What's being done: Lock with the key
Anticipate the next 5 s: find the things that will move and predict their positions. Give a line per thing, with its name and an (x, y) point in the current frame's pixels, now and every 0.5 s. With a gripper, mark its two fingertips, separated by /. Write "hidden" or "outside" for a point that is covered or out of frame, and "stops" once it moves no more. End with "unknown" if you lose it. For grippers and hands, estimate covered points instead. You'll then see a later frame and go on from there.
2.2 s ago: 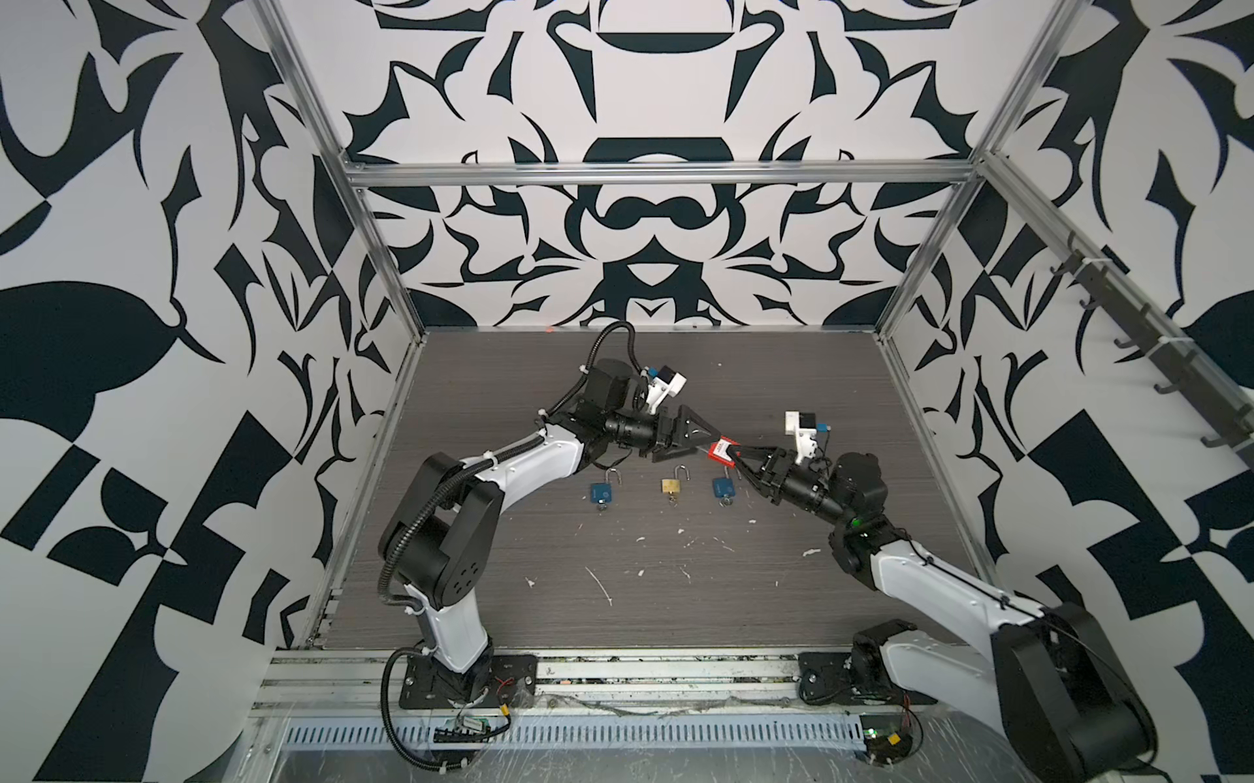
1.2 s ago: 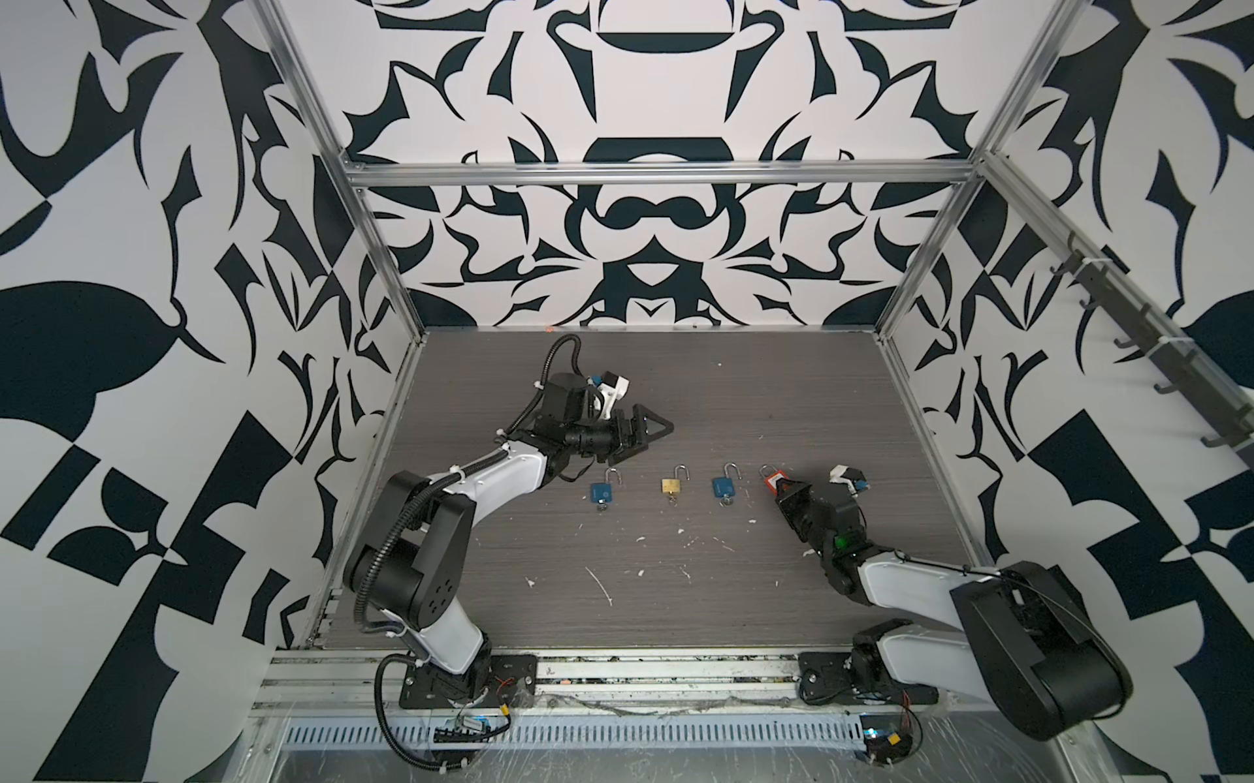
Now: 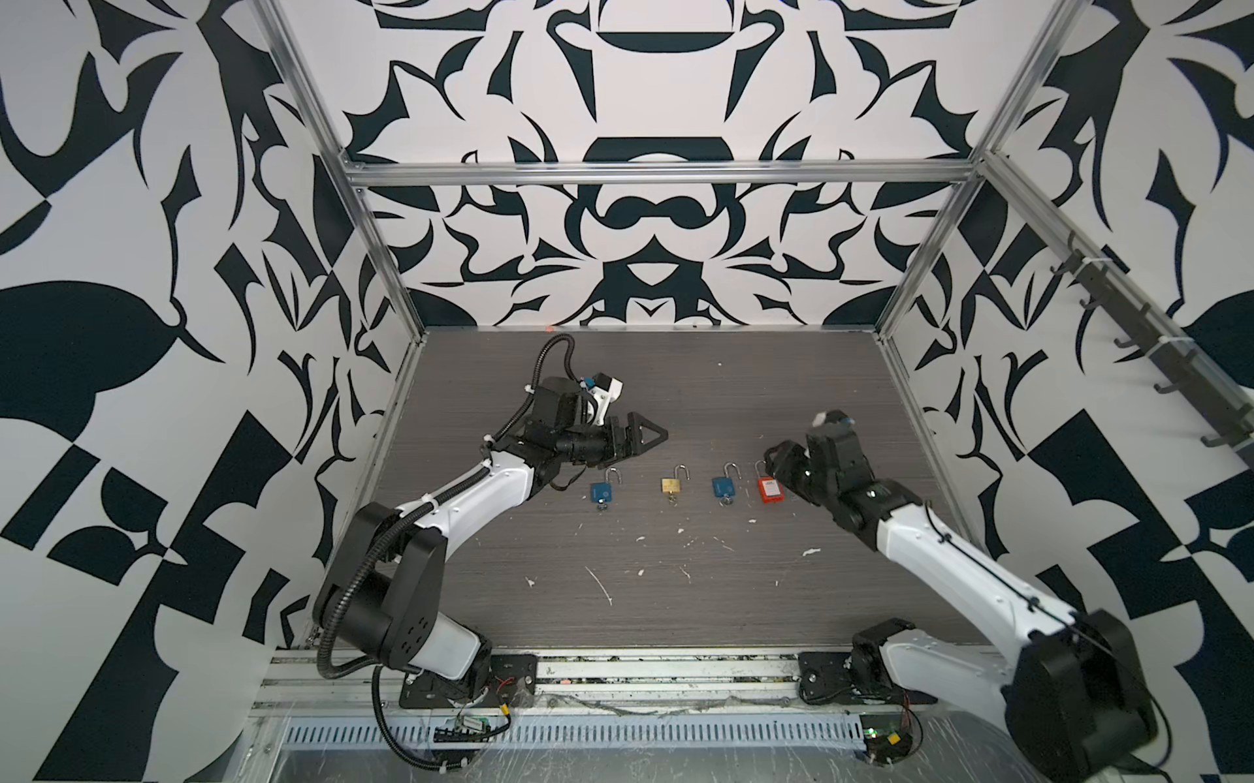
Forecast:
blue padlock: (723, 485) hidden hidden hidden hidden hidden (688, 487) (677, 487) (671, 487) (670, 486) (672, 472)
robot's left gripper: (639, 448)/(668, 437) (636, 463)/(664, 453) (638, 462)/(665, 453) (639, 464)/(666, 454) (639, 463)/(665, 453) (641, 471)/(665, 461) (651, 475)/(669, 463) (662, 470)/(676, 458) (671, 468)/(678, 461) (675, 469)/(677, 468) (672, 456)/(673, 454)
robot's right gripper: (767, 455)/(786, 468) (713, 483)/(740, 483) (709, 488)/(735, 486) (710, 492)/(733, 490) (713, 491)/(730, 489) (701, 492)/(717, 487) (681, 494)/(694, 486) (669, 498)/(682, 488) (663, 497)/(676, 486) (663, 494)/(676, 483) (666, 475)/(691, 459)

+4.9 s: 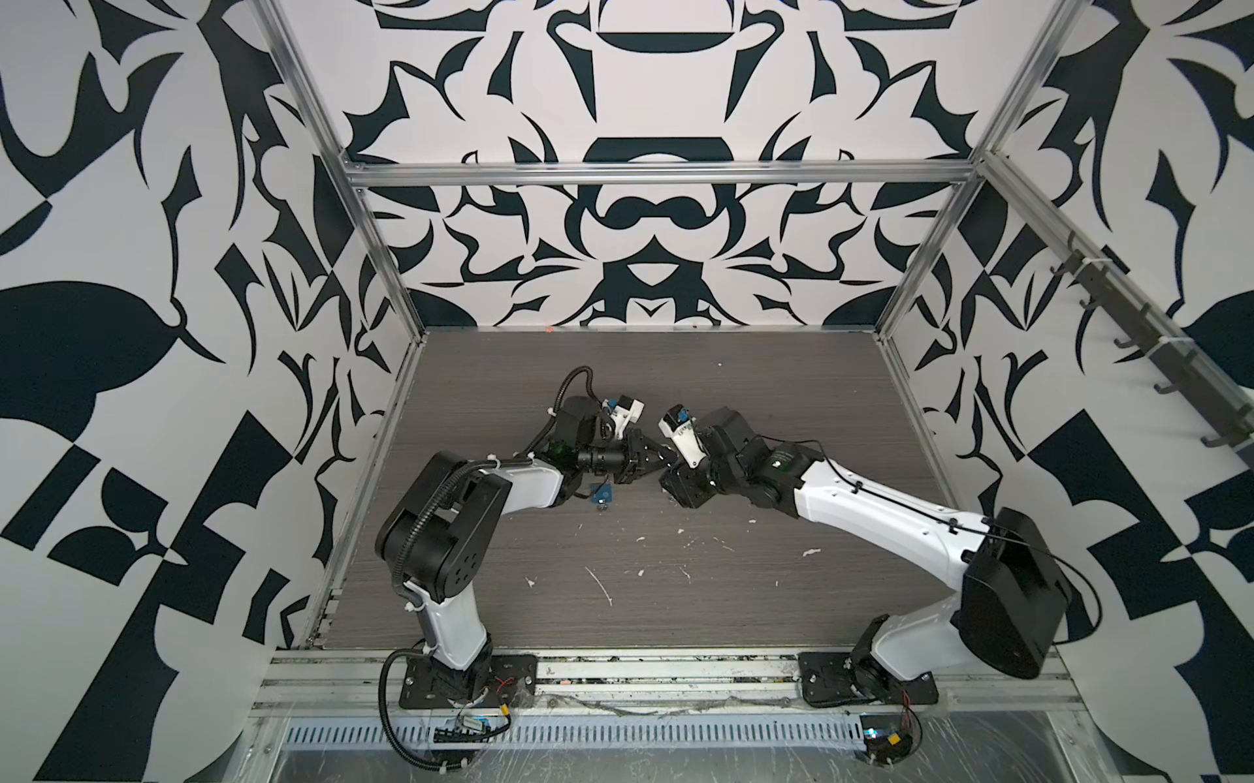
blue padlock: (672, 476) (672, 456) (672, 454) (672, 452) (672, 452) (672, 450) (672, 448) (678, 448) (682, 446) (685, 458) (686, 458)
robot's left gripper: (675, 458)/(676, 457) (670, 440)/(670, 437) (672, 436)/(672, 434) (671, 437)/(672, 435) (672, 438)/(672, 436) (672, 434)/(672, 432) (672, 433)/(672, 431) (677, 434)/(678, 433) (682, 432)/(682, 430) (684, 443)/(684, 440) (686, 445)/(687, 443)
robot's right gripper: (662, 482)/(683, 467) (715, 438)/(734, 445) (702, 443)/(710, 459) (697, 427)/(695, 447) (668, 438)/(665, 460) (674, 436)/(670, 458) (681, 437)/(677, 458) (685, 436)/(683, 454) (689, 434)/(693, 451) (704, 455)/(719, 453) (690, 471)/(702, 466)

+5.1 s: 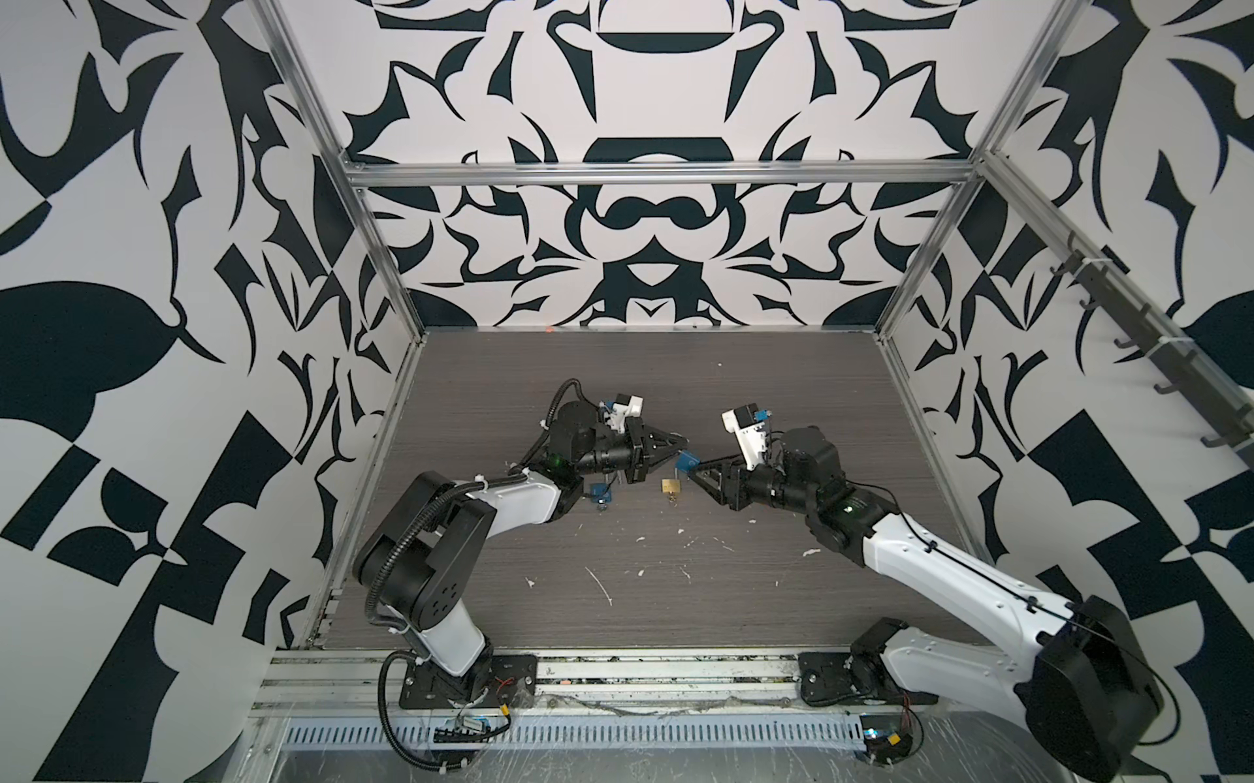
robot's left gripper: (687, 446)/(687, 443) (688, 442)/(688, 439) (689, 444)/(689, 441) (643, 430)/(654, 404) (651, 412)/(657, 409) (667, 422)/(667, 421) (667, 428)/(667, 425) (668, 430)/(668, 428) (670, 436)/(670, 434) stops
robot's right gripper: (689, 472)/(700, 467) (686, 466)/(694, 463) (685, 463)/(689, 461) (697, 448)/(699, 450) (681, 442)/(681, 447) (671, 438)/(671, 443) (678, 441)/(680, 444) (684, 445)/(686, 447) stops

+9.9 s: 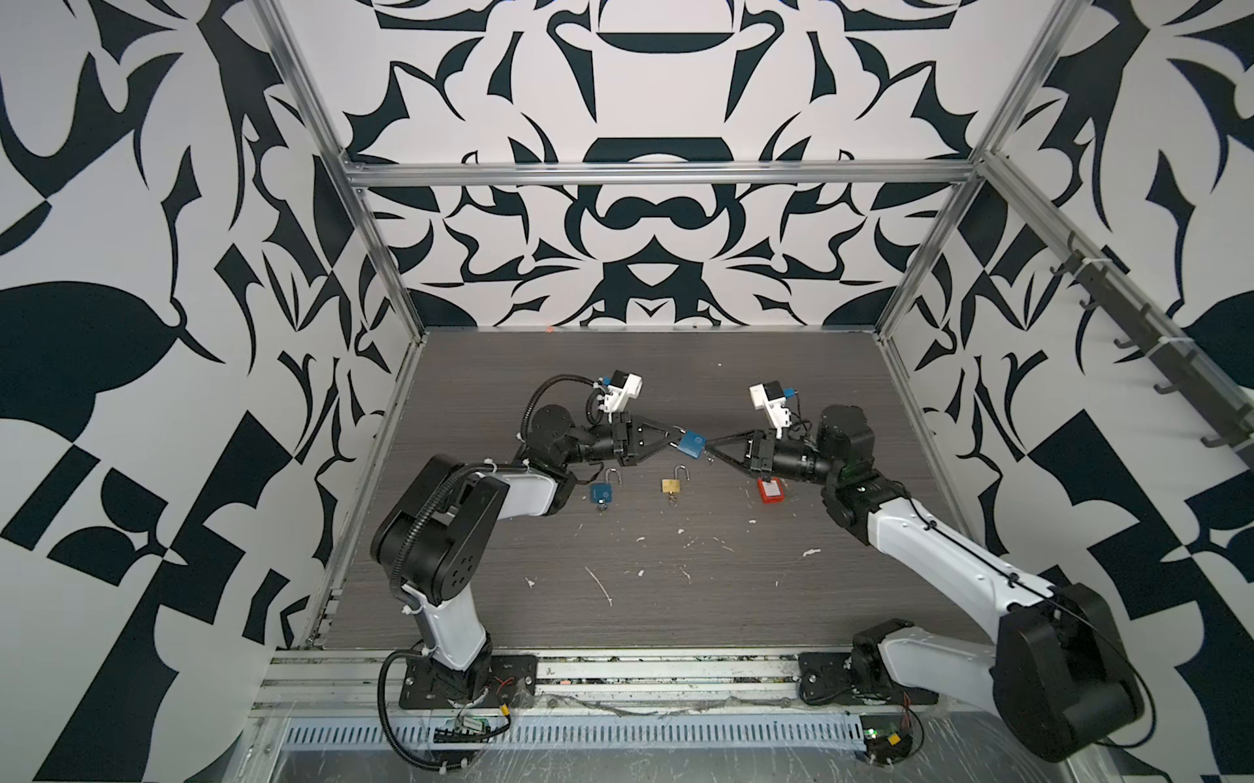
blue padlock: (688, 442) (672, 427) (673, 434) (674, 441) (676, 449) (707, 442) (717, 461) (719, 482) (722, 487) stops
small silver key: (707, 454) (711, 452) (726, 468) (740, 484) stops
robot's left gripper: (677, 433)/(677, 431) (664, 422)/(664, 421) (664, 426)/(664, 425) (667, 435)/(667, 433) (669, 441)/(670, 439) (693, 431)/(696, 430) (700, 482)/(702, 483) (722, 473)/(724, 474) (733, 482)/(734, 483) (727, 475)/(737, 484) (707, 423)/(735, 451)
robot's right gripper: (707, 446)/(707, 446) (718, 450)/(718, 450) (741, 477)/(741, 477) (746, 478)/(746, 478) (747, 485)/(750, 488) (758, 476)/(765, 483) (793, 474)/(801, 480) (791, 478)/(799, 484) (790, 479)/(797, 484) (782, 479)/(790, 484) (771, 477)/(777, 480)

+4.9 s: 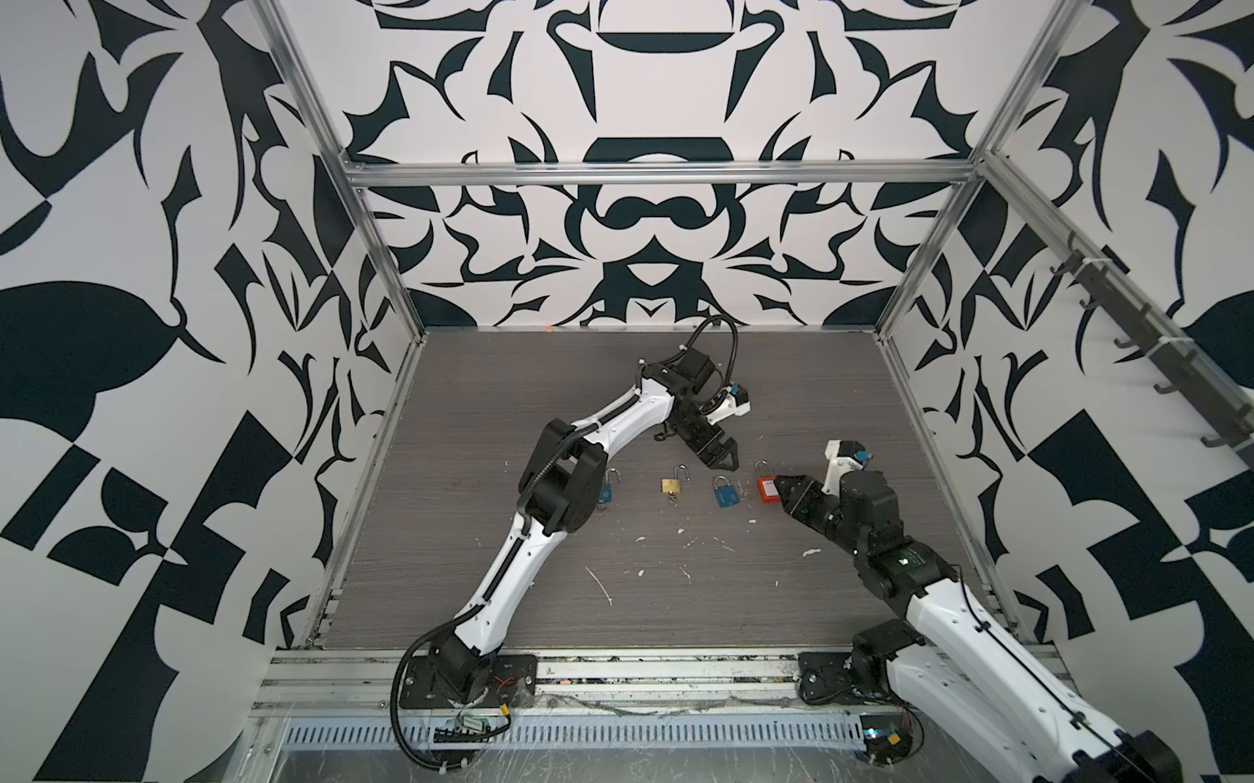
robot's left gripper: (714, 443)/(737, 468) (663, 375)/(707, 391) (612, 444)/(654, 447) (596, 458)/(637, 458) (575, 460)/(610, 452) (577, 460)/(611, 452) (579, 462)/(613, 454) (580, 462)/(614, 454) (582, 464)/(615, 457) (586, 482)/(616, 470) (609, 471)/(630, 457)
robot's right gripper: (776, 479)/(783, 483) (748, 473)/(763, 478) (704, 478)/(728, 479) (680, 478)/(703, 475) (659, 484)/(683, 480) (662, 488)/(686, 483) (662, 489)/(686, 484) (661, 488)/(682, 484) (663, 488)/(678, 485) (664, 494)/(677, 486) (651, 492)/(663, 483)

